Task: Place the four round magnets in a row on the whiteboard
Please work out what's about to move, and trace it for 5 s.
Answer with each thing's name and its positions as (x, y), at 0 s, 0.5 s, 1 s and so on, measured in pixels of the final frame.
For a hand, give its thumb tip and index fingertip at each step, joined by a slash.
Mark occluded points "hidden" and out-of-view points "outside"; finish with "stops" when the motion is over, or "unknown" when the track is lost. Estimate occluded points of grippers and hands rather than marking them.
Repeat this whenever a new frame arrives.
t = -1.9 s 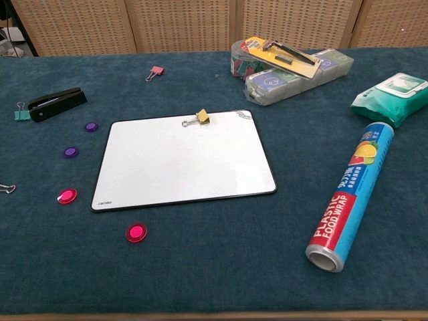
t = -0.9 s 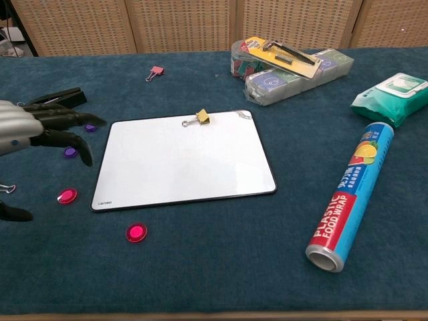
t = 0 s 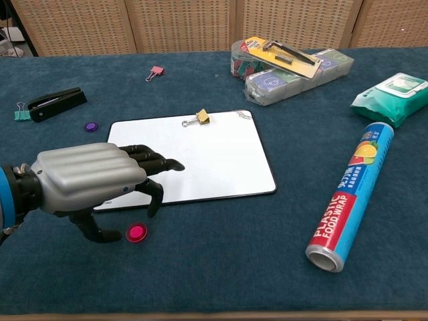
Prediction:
pink round magnet: (136, 233) (136, 233) (136, 233) (137, 222) (140, 199) (179, 166) (217, 173) (229, 177) (235, 179) stops
five-fingered robot hand: (120, 236)/(150, 215) (123, 242)/(152, 223) (126, 246)/(154, 228) (128, 233)/(150, 218) (134, 209)/(153, 197) (174, 175)/(189, 162) (212, 182)/(228, 171) (225, 182)/(249, 166) (209, 171)/(236, 153) (137, 157)/(162, 141) (73, 170)/(98, 154)

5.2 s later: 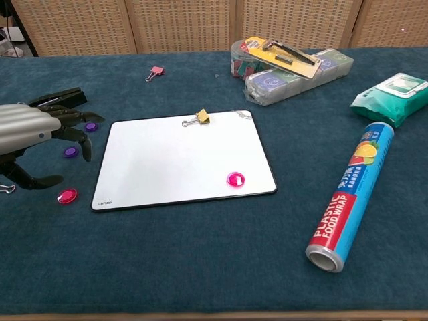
pink round magnet: (67, 196) (67, 196) (67, 196) (67, 196) (67, 196) (66, 196) (92, 179) (154, 177) (186, 181) (200, 179) (201, 181)
five-fingered robot hand: (62, 179)/(88, 160) (52, 195)/(80, 172) (47, 202)/(74, 179) (54, 205)/(78, 183) (56, 208)/(78, 189) (59, 204)/(75, 190) (85, 187)/(102, 173) (147, 184)/(163, 171) (179, 189)/(194, 177) (193, 187)/(208, 175) (195, 189)/(209, 177)

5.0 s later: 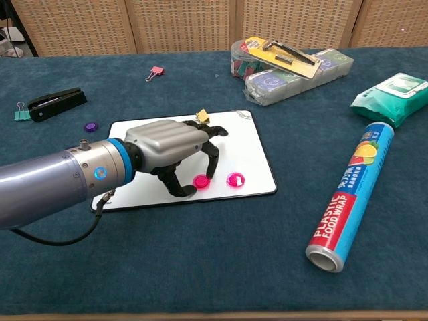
purple round magnet: hidden hidden hidden (71, 152) (71, 152) (71, 152) (71, 152) (72, 151) (72, 150) (110, 148) (157, 177)
five-fingered robot hand: (195, 189)/(209, 177) (193, 190)/(209, 174) (181, 177)/(201, 157) (127, 143)/(147, 123) (56, 139)/(70, 121) (58, 151)/(71, 135) (63, 157)/(76, 142) (67, 159)/(79, 145) (67, 159)/(79, 146) (105, 157)/(118, 144) (152, 186)/(167, 173)

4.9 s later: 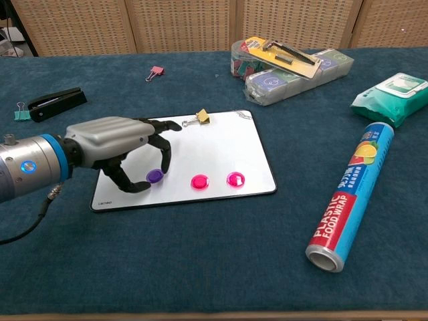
purple round magnet: (154, 176) (169, 184) (167, 183) stops
five-fingered robot hand: (149, 185)/(164, 172) (163, 193)/(178, 179) (161, 191)/(176, 178) (159, 192)/(174, 179) (157, 191)/(172, 176) (150, 180)/(168, 162) (108, 119)/(126, 98) (84, 110)/(98, 92) (81, 124)/(93, 109) (83, 131)/(94, 118) (85, 132)/(96, 120)

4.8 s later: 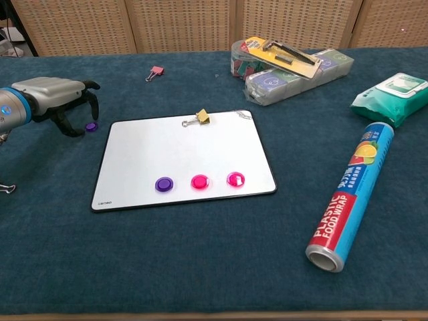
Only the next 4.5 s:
purple round magnet: (91, 127) (91, 127) (91, 127) (97, 127) (108, 146) (114, 176) (116, 182) (119, 183) (119, 183) (124, 187)
five-fingered robot hand: (84, 132)/(96, 119) (86, 133)/(96, 122) (86, 133)/(95, 122) (91, 133)/(101, 123) (101, 152)/(114, 141) (106, 182)/(122, 171) (108, 189)/(125, 177) (110, 189)/(127, 178) (111, 189)/(128, 178) (113, 191)/(132, 175)

